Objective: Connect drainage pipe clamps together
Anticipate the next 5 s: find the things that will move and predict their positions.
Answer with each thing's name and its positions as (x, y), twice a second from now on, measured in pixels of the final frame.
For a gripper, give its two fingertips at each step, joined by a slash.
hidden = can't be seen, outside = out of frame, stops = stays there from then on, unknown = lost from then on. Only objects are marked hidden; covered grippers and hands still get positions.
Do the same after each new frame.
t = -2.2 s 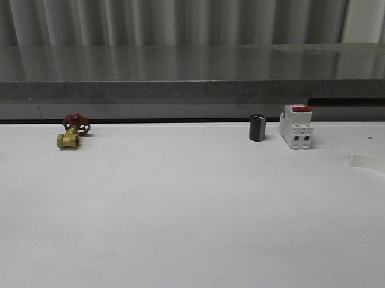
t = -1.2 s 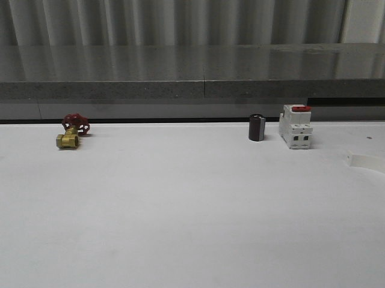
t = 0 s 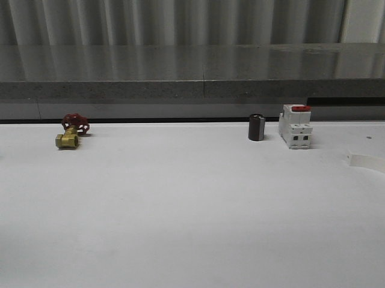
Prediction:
white half-ring pipe clamp: hidden hidden hidden hidden hidden hidden hidden hidden (65, 139) (87, 148) (124, 162)
robot's left gripper: outside outside outside outside outside outside outside outside outside (104, 141)/(115, 139) (143, 176)/(154, 174)

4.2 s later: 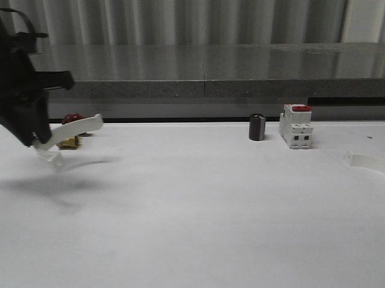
white half-ring pipe clamp: (65, 139) (102, 154) (139, 168) (168, 179) stops
robot's left gripper: (35, 143)/(46, 141) (133, 155)/(144, 154) (141, 177)/(155, 175) (120, 165)/(165, 161) (36, 88)/(84, 87) outside outside stops

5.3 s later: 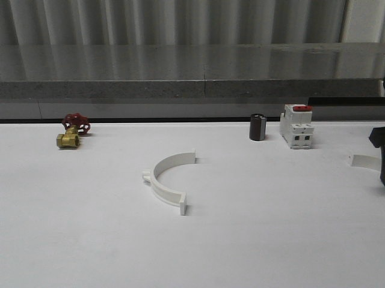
white half-ring pipe clamp: (369, 163) (368, 164) (333, 164) (270, 161) (243, 171) (227, 180) (219, 178) (212, 177) stops
robot's right gripper: outside outside (359, 171)/(374, 172) (277, 155)/(292, 156) (257, 168)/(271, 169) (239, 177)/(252, 178) (231, 181)/(244, 182) (224, 180)/(238, 182) (215, 177)/(247, 181) (257, 104)/(293, 104) outside

